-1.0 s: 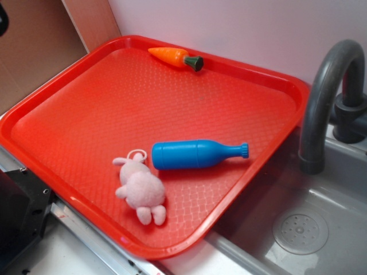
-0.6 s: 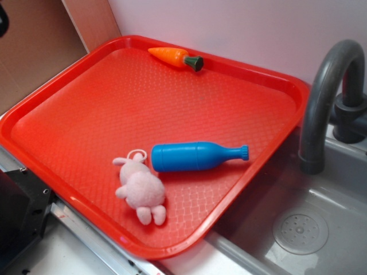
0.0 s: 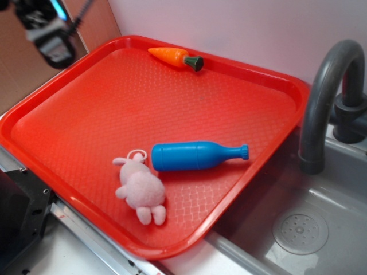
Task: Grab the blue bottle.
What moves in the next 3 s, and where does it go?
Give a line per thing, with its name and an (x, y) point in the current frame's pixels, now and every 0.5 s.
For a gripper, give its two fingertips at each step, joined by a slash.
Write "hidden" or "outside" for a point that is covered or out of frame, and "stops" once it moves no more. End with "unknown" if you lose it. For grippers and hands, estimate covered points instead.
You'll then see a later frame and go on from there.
blue plastic bottle: (196, 156) (196, 156) (196, 156) (196, 156) (197, 155) (178, 111) (147, 40)
robot's right gripper: (59, 29)/(70, 55) (143, 70)/(148, 98) (178, 111)/(180, 140) (191, 145)/(191, 176) (194, 157)/(193, 184) (189, 153)/(190, 180) (141, 46)/(154, 65)

